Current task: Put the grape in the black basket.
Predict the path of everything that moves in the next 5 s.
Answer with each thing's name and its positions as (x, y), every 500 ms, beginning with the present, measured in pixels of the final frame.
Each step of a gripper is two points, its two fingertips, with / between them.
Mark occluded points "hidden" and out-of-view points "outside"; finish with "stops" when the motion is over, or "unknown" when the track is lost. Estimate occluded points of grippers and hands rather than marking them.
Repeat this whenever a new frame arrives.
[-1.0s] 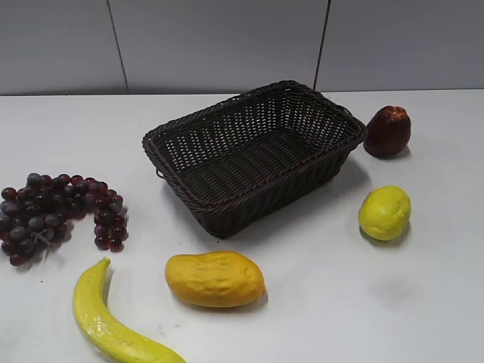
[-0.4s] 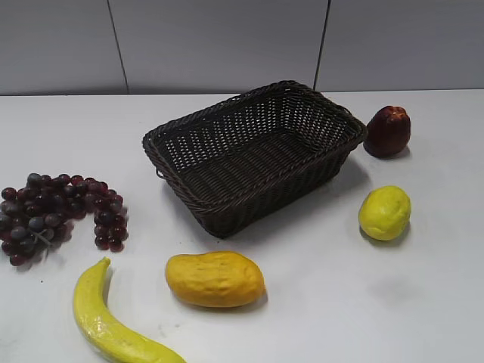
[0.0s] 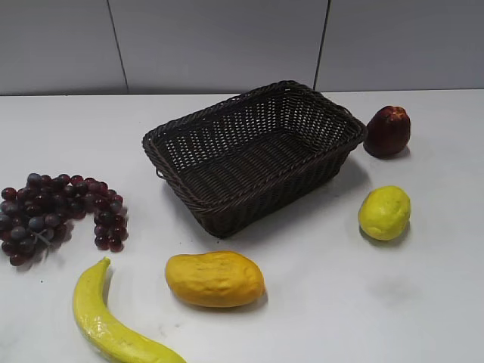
dark purple grape bunch: (58, 215) (58, 215) (58, 215) (58, 215) (58, 215) (58, 215) (58, 215) (57, 214) (58, 213) (53, 164) (48, 80)
robot's left gripper: outside outside outside outside outside outside outside/(33, 185) (20, 198)/(52, 212) (32, 202)/(48, 210) (28, 147)/(34, 150) (16, 41)/(22, 44)

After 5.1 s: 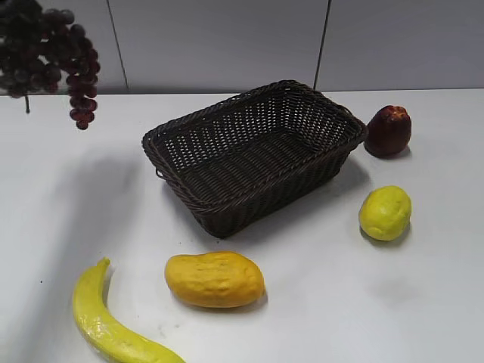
dark purple grape bunch: (46, 58) (190, 10) (223, 73) (256, 136) (264, 148) stops
robot's left gripper: (34, 17)/(40, 21) outside (243, 84)/(247, 88) (248, 133)/(259, 142) (226, 78)/(256, 99) (71, 85)/(107, 90) outside/(17, 148) outside outside outside outside

